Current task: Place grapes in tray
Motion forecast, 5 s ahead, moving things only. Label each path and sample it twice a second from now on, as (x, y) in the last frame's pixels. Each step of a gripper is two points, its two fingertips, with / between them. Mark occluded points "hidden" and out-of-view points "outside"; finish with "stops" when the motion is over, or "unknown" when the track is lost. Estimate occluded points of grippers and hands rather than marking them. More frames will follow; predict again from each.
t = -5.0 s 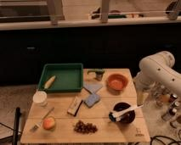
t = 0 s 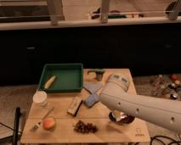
robot's right gripper: (117, 116)/(105, 96) (113, 117)/(101, 97) (110, 118)/(97, 98) (107, 118)/(96, 99) (106, 120)/(95, 100) (105, 121)/(94, 102) (103, 123)/(93, 103) (102, 125)/(92, 105) (100, 126)/(91, 107) (99, 127)/(90, 108) (98, 128)/(90, 109)

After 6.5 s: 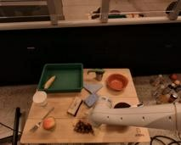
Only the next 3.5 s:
bunch of dark red grapes: (84, 128) (85, 125) (85, 123) (86, 121) (86, 119) (87, 116) (87, 114) (88, 112)
robot's right gripper: (95, 134)/(86, 115) (93, 134)/(84, 118) (90, 128)/(87, 123) (90, 126)/(89, 125) (90, 124)/(90, 123) (91, 122)/(91, 121) (93, 118)/(92, 117) (94, 114)/(93, 113)

